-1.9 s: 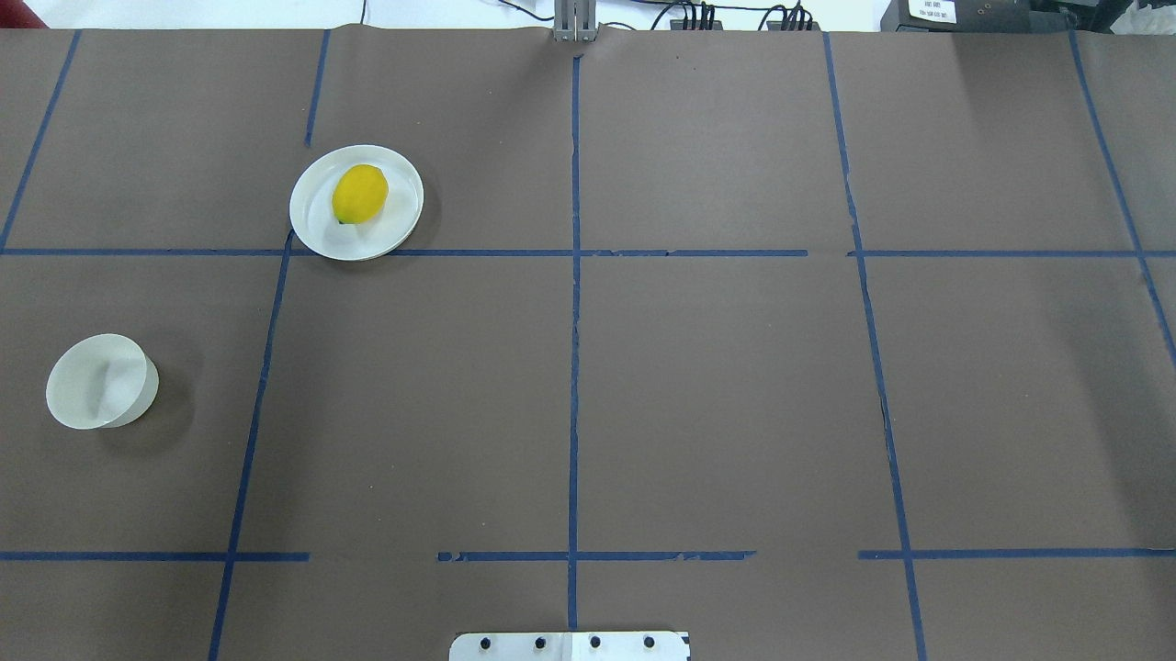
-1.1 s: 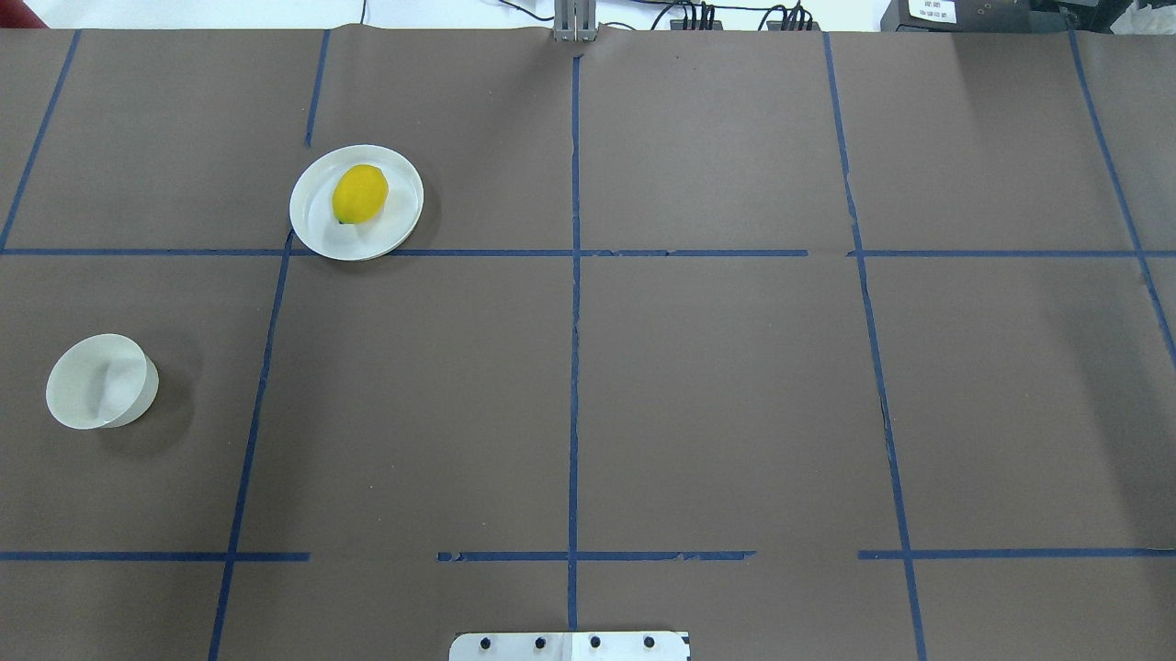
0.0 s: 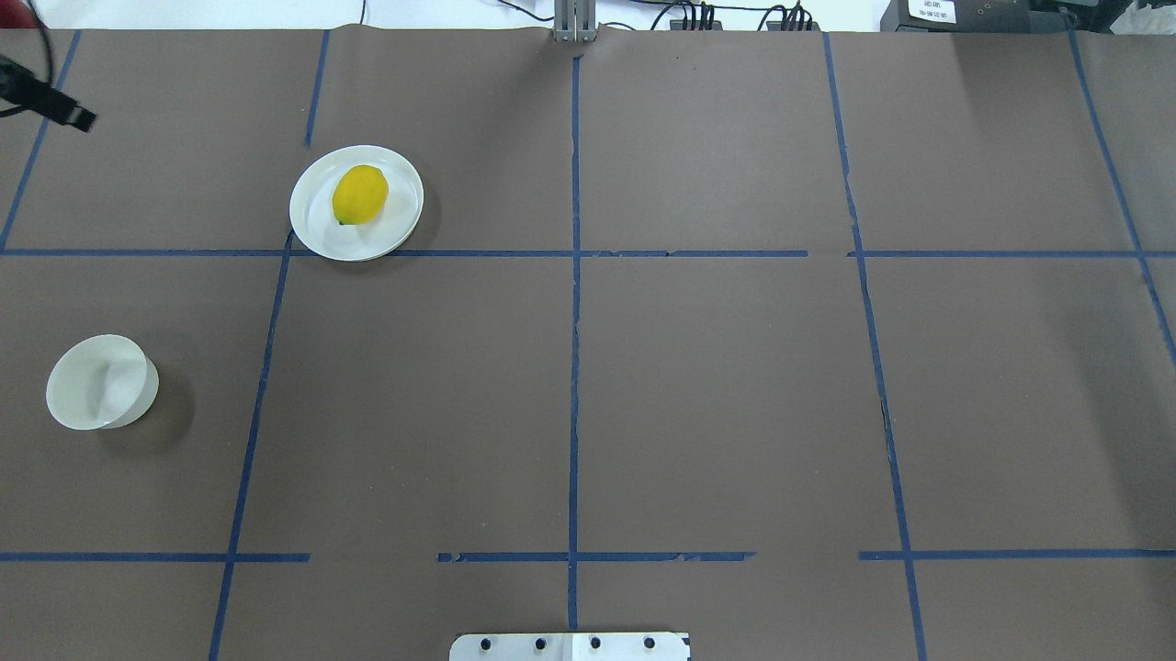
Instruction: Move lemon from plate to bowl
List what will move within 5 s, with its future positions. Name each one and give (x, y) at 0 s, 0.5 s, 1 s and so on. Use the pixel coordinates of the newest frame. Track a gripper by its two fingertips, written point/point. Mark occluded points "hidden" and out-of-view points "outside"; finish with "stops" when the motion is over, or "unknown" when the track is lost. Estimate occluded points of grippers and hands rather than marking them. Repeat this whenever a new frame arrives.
yellow lemon: (360, 195) (360, 195) (360, 195) (360, 195) (360, 195) (360, 194) (355, 189) (292, 193) (229, 197) (173, 202) (85, 266)
black robot gripper: (94, 121)/(86, 128) (271, 131)/(262, 140) (345, 163)/(335, 171) (378, 191)/(363, 198) (386, 203)/(364, 210) (387, 205)/(363, 212) (380, 198)/(356, 207) (320, 196)/(286, 210) (260, 193)/(215, 213) (206, 192)/(153, 216) (121, 256)/(82, 277)

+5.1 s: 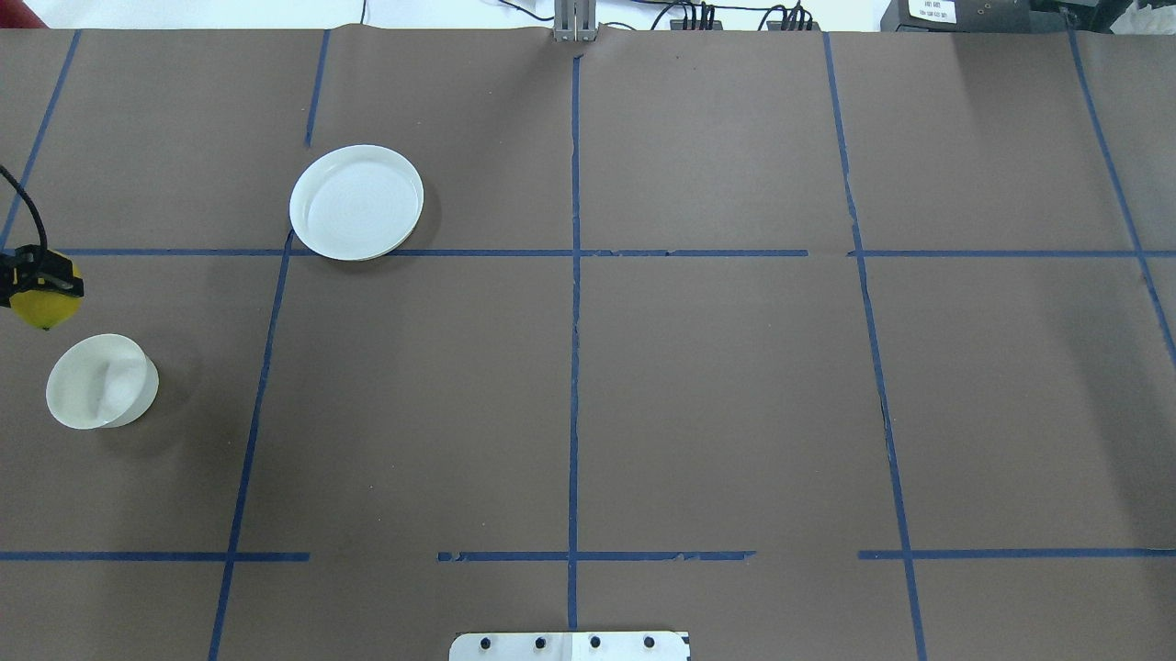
yellow lemon: (44, 296) (59, 355) (69, 376) (94, 381) (110, 382) stops
black robot gripper: (81, 286)/(50, 305) (92, 356)/(74, 364) (102, 379)/(85, 384) (117, 381)/(103, 386) (121, 376)/(110, 382) (119, 375)/(108, 380) outside outside outside outside outside

